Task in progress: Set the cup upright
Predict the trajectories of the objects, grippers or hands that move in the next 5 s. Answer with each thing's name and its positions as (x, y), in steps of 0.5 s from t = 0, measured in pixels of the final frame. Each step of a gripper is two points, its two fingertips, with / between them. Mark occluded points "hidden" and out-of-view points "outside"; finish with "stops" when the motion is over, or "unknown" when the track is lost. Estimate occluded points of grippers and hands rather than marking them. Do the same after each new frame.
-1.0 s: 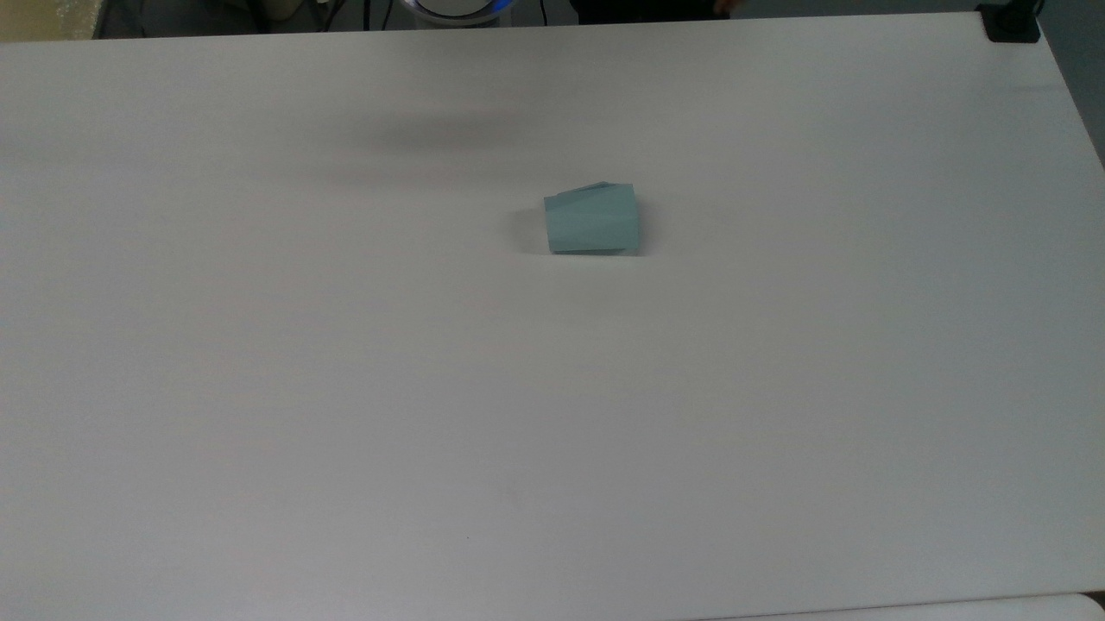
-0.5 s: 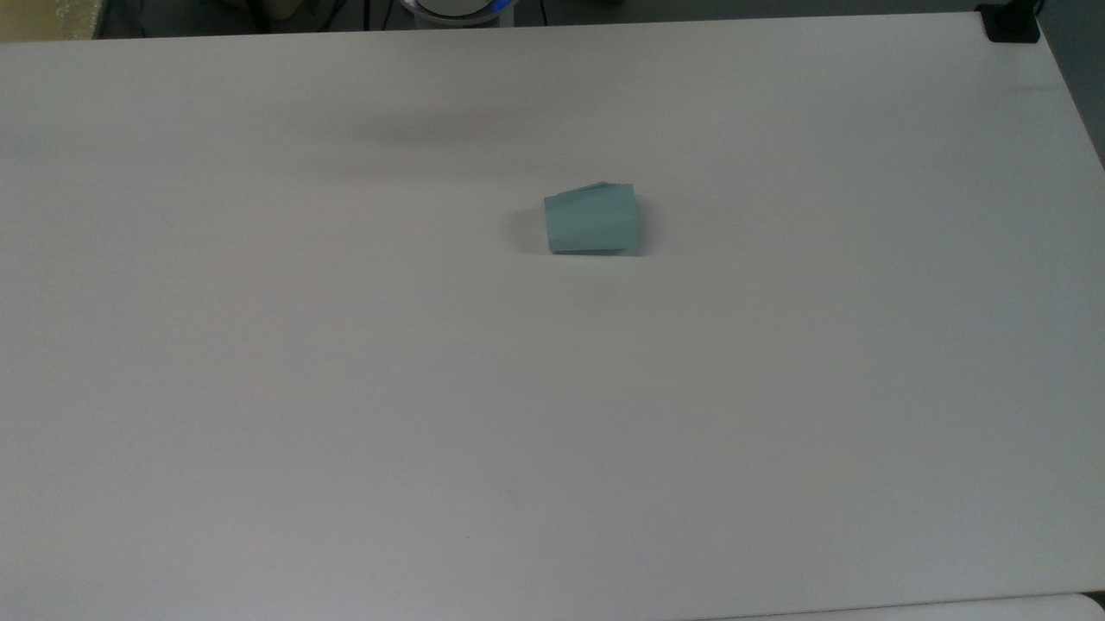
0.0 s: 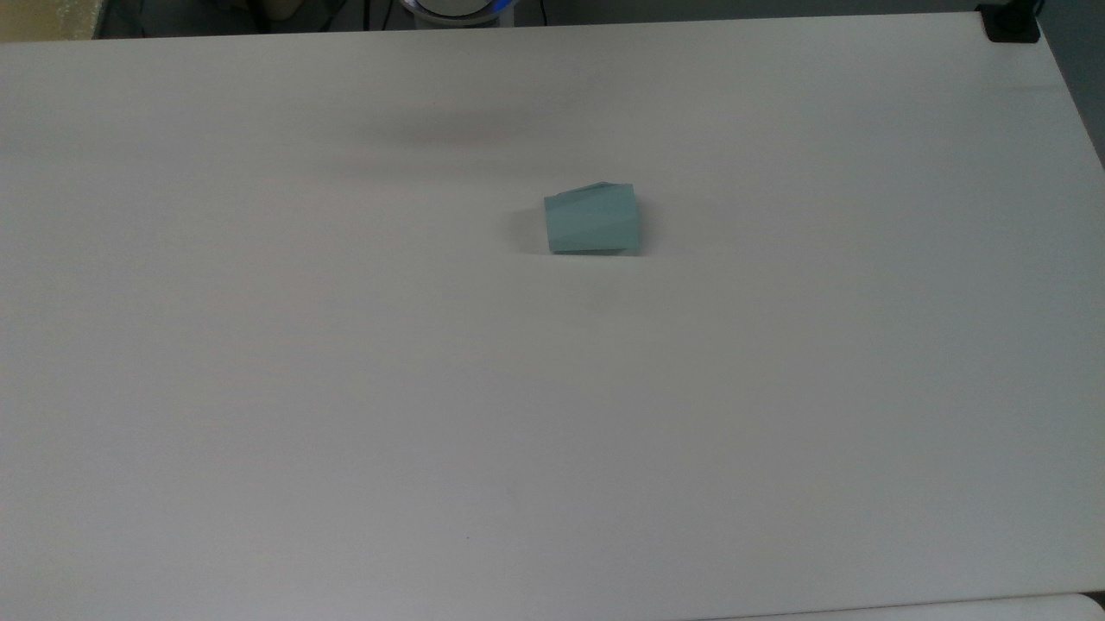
teal faceted cup: (594, 221) (594, 221) (594, 221) (594, 221) (594, 221) (594, 221) (594, 221) (594, 221) (590, 226) (587, 225) (563, 213)
black two-finger gripper: outside (439, 41)/(542, 74) (534, 75)/(613, 116) (611, 127)/(663, 168) (630, 159)/(669, 201) (614, 175)/(650, 215) (595, 195)/(627, 231) (585, 204)/(608, 231) (583, 210)/(594, 222) (579, 208)/(589, 220) (548, 200)/(558, 209)

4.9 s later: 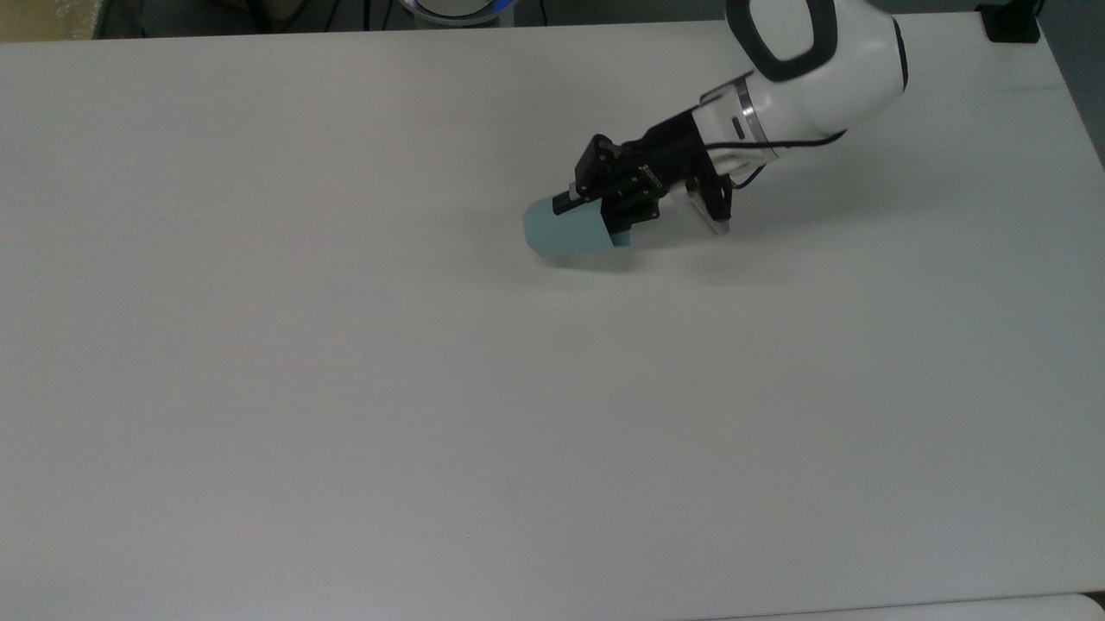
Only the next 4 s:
teal faceted cup: (573, 221) (528, 186) (470, 173) (426, 182) (421, 201) (434, 213) (438, 218) stops
black two-finger gripper: (556, 205)/(566, 216) (518, 179)/(527, 186) (461, 176)/(472, 180) (416, 188)/(428, 190) (409, 205)/(421, 207) (420, 217)/(432, 218) (404, 219)/(443, 225) (369, 196)/(440, 209) (333, 152)/(423, 173)

